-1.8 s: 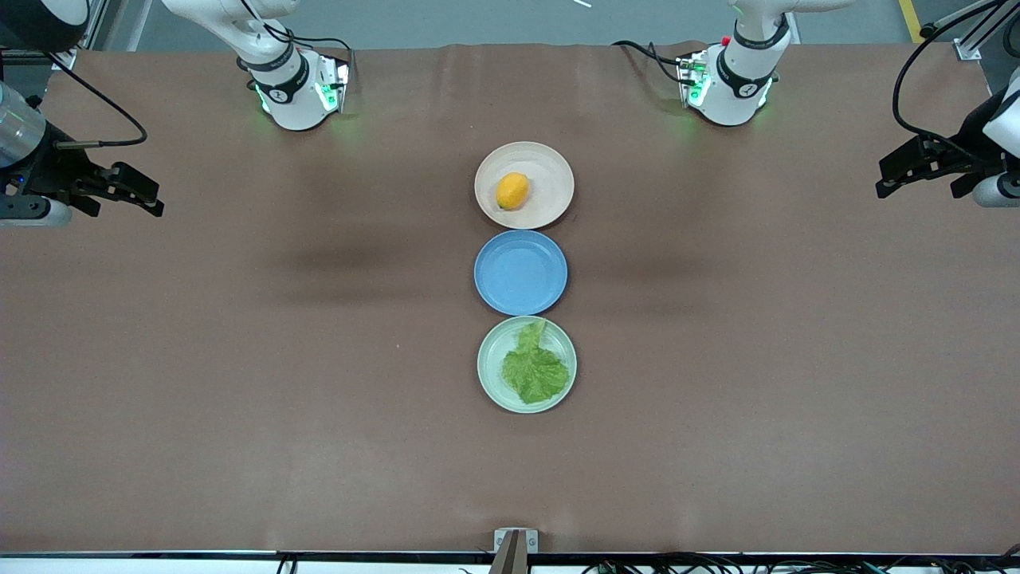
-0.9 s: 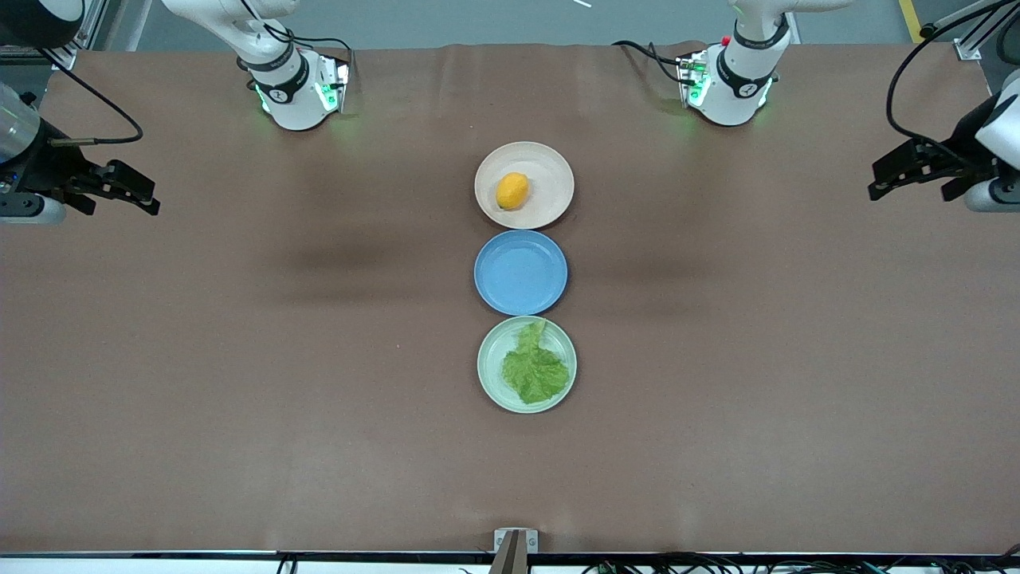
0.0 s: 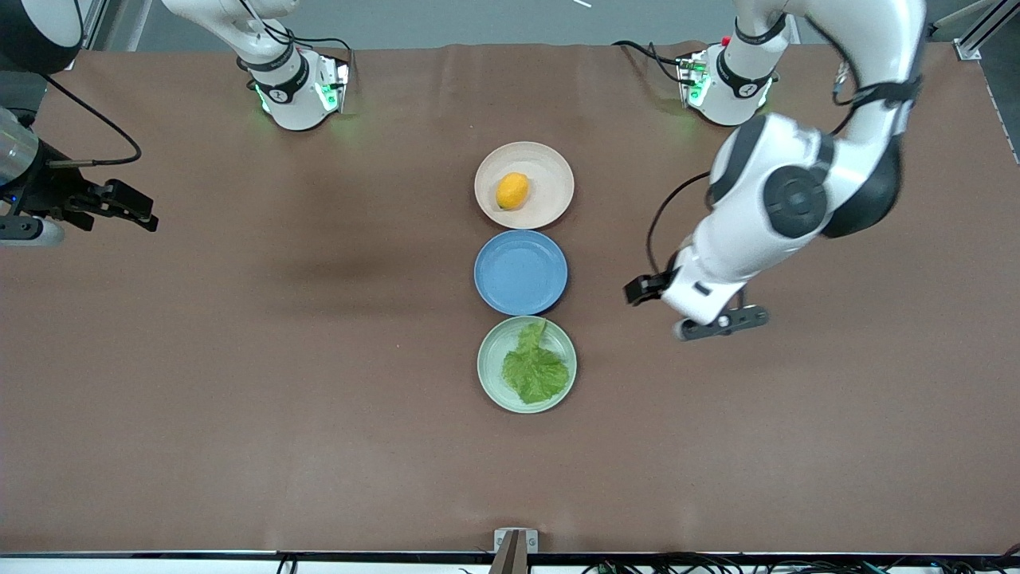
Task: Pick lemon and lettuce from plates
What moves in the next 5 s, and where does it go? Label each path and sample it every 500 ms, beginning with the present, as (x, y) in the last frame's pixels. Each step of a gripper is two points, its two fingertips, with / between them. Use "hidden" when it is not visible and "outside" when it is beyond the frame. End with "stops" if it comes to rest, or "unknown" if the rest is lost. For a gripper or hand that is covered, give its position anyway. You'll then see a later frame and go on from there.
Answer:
yellow lemon: (512, 191) (512, 191) (512, 191) (512, 191) (512, 191) (512, 192) (512, 195) (472, 221) (392, 267) (312, 313) (287, 326)
green lettuce leaf: (534, 367) (534, 367) (534, 367) (534, 367) (534, 367) (535, 367) (537, 374) (569, 370) (629, 348) (690, 325) (708, 319)
robot's left gripper: (634, 301)/(683, 292) (557, 341)/(595, 320) (535, 366)/(564, 341) (529, 372)/(555, 350) (529, 367)/(549, 350) (535, 362)/(538, 360) (532, 370)/(533, 369) (568, 377)/(569, 376) (670, 333)/(672, 332) (702, 313)/(703, 313) (714, 307)/(718, 307)
robot's right gripper: (94, 225)/(153, 226) (146, 233)/(201, 236) (280, 202)/(328, 218) (417, 175)/(457, 194) (479, 177)/(515, 193) (493, 186)/(527, 202) (502, 189)/(530, 202) (481, 203)/(505, 215) (359, 268)/(390, 273) (276, 322)/(305, 322) (283, 323)/(310, 323)

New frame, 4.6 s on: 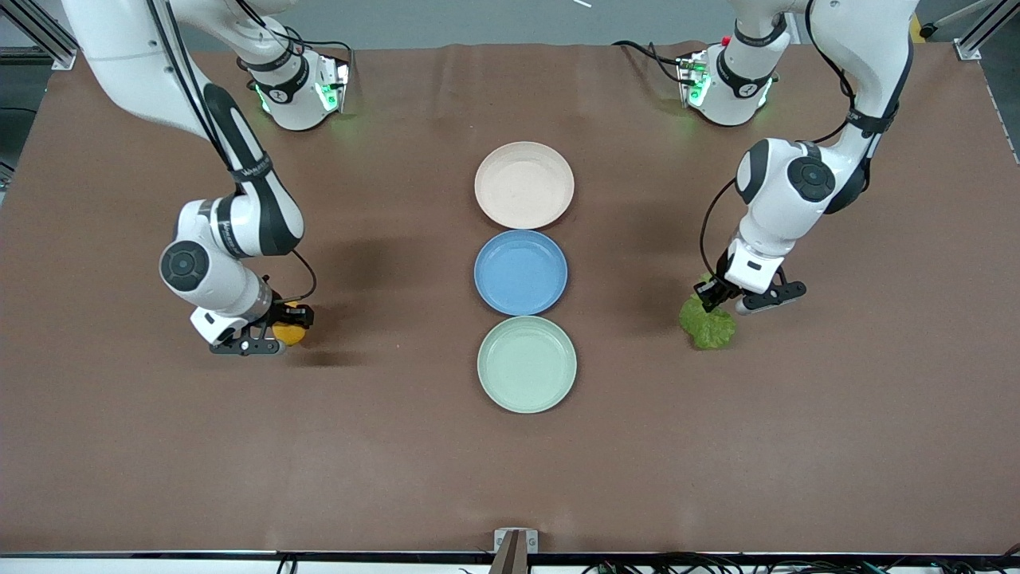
robot's left gripper: (708, 310)/(709, 309) (714, 308)/(722, 307) (711, 314)/(748, 311) (760, 284)/(808, 283) (842, 224)/(900, 224) (898, 187)/(966, 187) (894, 197)/(963, 195) stops
robot's right gripper: (277, 324)/(305, 324) (282, 323)/(309, 323) (270, 325)/(297, 323) (264, 323)/(302, 321) (225, 322)/(269, 321) (170, 311)/(221, 311) (131, 306)/(185, 309) (115, 305)/(171, 309) (110, 293)/(166, 296) (100, 249)/(157, 252) (114, 237)/(170, 238)

